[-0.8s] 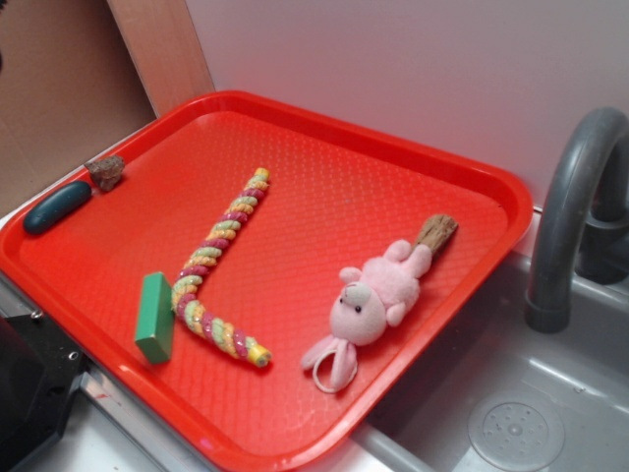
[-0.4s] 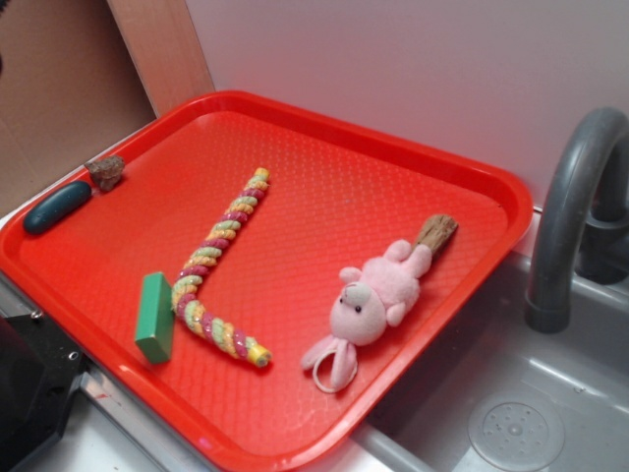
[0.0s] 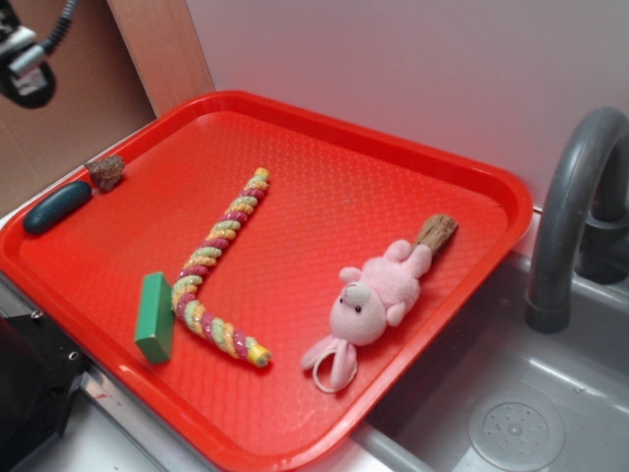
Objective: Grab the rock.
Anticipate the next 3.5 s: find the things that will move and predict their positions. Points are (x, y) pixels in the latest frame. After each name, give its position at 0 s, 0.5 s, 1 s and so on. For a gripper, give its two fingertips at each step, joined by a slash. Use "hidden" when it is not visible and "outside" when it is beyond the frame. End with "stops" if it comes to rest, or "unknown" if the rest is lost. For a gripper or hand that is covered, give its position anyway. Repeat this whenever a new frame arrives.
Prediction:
brown rock: (105, 173) (105, 173) (105, 173) (105, 173) (105, 173) (108, 180) (107, 174) (92, 99)
black robot gripper: (0, 69)/(34, 102) (48, 88)/(97, 120) (62, 116)/(110, 145) (76, 144)/(123, 170) (92, 163)/(140, 190) (94, 171)/(134, 198) (90, 164)/(136, 188) (72, 90)/(120, 102)

